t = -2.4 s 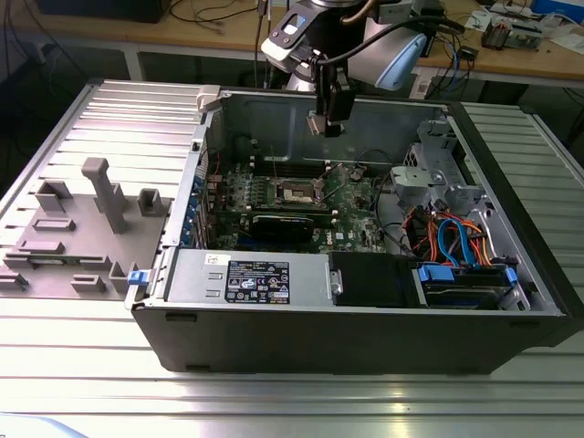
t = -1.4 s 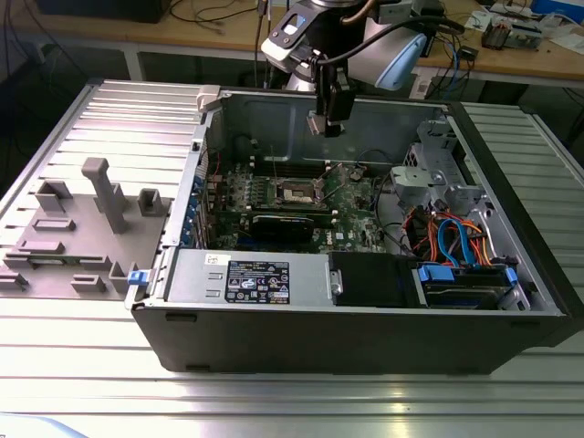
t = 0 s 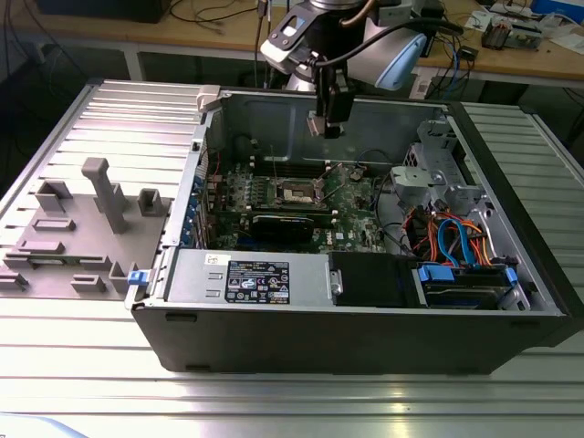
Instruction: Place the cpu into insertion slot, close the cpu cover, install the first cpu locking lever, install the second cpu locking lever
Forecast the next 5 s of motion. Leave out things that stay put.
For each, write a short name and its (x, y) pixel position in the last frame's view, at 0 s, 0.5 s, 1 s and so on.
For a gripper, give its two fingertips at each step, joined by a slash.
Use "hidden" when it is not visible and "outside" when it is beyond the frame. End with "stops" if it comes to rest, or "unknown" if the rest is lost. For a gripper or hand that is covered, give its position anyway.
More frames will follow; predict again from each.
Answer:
silver cpu chip: (326, 124) (326, 125) (326, 126) (325, 127) (325, 127) (325, 128) (325, 128) (324, 129) (322, 132) (320, 135) (318, 137)
gripper: (330, 136)/(323, 119) (329, 137)/(324, 120) (328, 138)/(324, 121) (328, 139)/(324, 121) (327, 139)/(323, 122) (327, 140)/(323, 123) (327, 140)/(323, 123) (327, 140)/(323, 123) (327, 141)/(323, 124) (325, 145)/(323, 128) (318, 148)/(316, 130)

